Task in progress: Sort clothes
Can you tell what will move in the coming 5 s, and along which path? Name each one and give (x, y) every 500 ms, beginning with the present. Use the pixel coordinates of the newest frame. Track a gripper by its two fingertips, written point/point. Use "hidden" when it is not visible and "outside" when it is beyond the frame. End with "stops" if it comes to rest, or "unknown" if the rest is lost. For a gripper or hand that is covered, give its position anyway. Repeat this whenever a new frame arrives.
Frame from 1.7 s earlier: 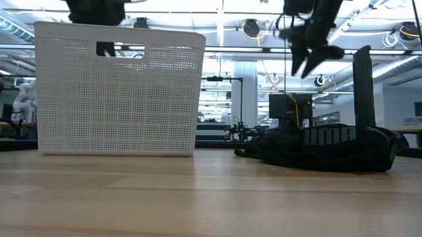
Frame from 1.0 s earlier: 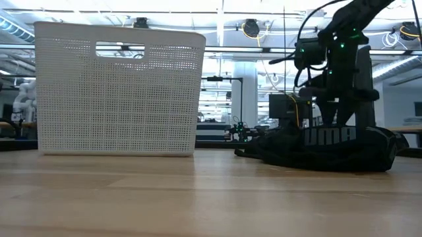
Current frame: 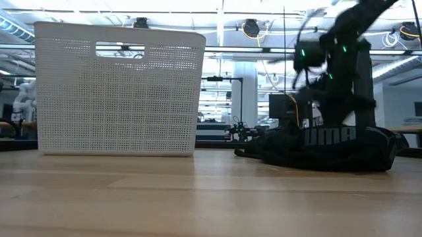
dark red garment: hidden hidden hidden hidden hidden (187, 1) (151, 24) (114, 48) (107, 58) hidden hidden
robot's left gripper: outside outside outside outside outside outside (121, 27)/(121, 26) (106, 37)/(108, 33) (105, 47)/(112, 41) outside outside
robot's right gripper: (331, 140)/(331, 140) (249, 43)/(249, 43) outside outside outside (237, 6)/(241, 27) (235, 8)/(240, 28) (237, 12)/(242, 31) (278, 69)/(292, 77) (302, 74)/(319, 82) (353, 91)/(380, 95)

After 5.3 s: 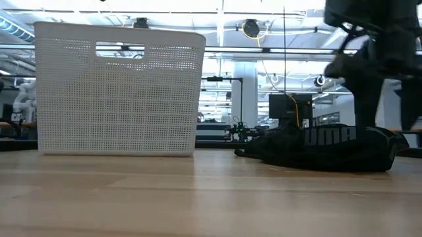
black Puma boxer briefs: (327, 149) (327, 149) (316, 105) (305, 61) (295, 47) (286, 53) (276, 59) (269, 62) (262, 65) (263, 57) (254, 56)
robot's right gripper: (371, 127)/(407, 130) (360, 151)/(383, 161) (352, 55)/(352, 55) outside outside outside outside outside outside outside outside

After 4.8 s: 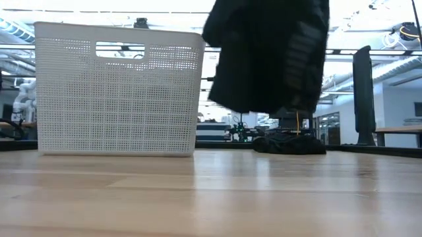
black Puma boxer briefs: (269, 45) (231, 74) (247, 74) (248, 76) (241, 78) (235, 79) (321, 24) (331, 15) (308, 12) (305, 1) (323, 3)
robot's right gripper: outside outside (333, 13)/(329, 37) (302, 7)/(303, 31) (276, 42)/(283, 56) (279, 14)/(279, 14) outside outside outside outside outside

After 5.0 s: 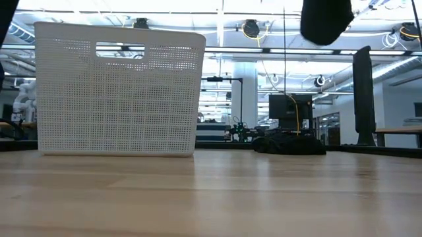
black Puma boxer briefs: (323, 3) (301, 2) (301, 2) (303, 2) (308, 2) (304, 2) (304, 2) (304, 2) (301, 2) stops

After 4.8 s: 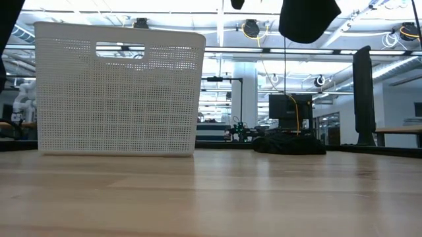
black Puma boxer briefs: (301, 2) (293, 2) (284, 2) (272, 3) (290, 39) (292, 66) (293, 94) (304, 132) (308, 147) (305, 148) (303, 149)
robot's left gripper: outside outside outside outside outside outside (221, 4)/(222, 3) (199, 83)/(199, 83) (194, 100)/(206, 92) (231, 17)/(238, 1) outside
robot's right gripper: outside outside outside outside outside outside outside (362, 75)/(362, 75) (369, 104)/(375, 108) (339, 78)/(362, 103) (355, 121)/(389, 141)

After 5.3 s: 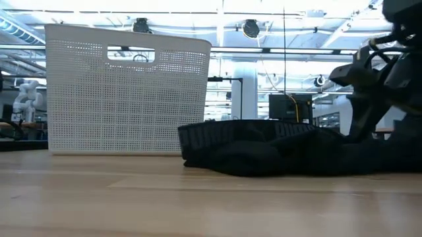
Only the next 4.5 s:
black Puma boxer briefs: (302, 149) (316, 144) (333, 134) (314, 135) (317, 136) (313, 138) (313, 138) (325, 139) (280, 95) (216, 29)
robot's right gripper: (353, 152)/(380, 165) (369, 146)/(370, 146) (328, 95)/(329, 95) (285, 138)/(286, 139) (269, 122)/(293, 138) (260, 67)/(285, 92) (295, 119)/(324, 131) (327, 181)/(348, 179) (311, 125)/(313, 126) (223, 4)/(223, 5)

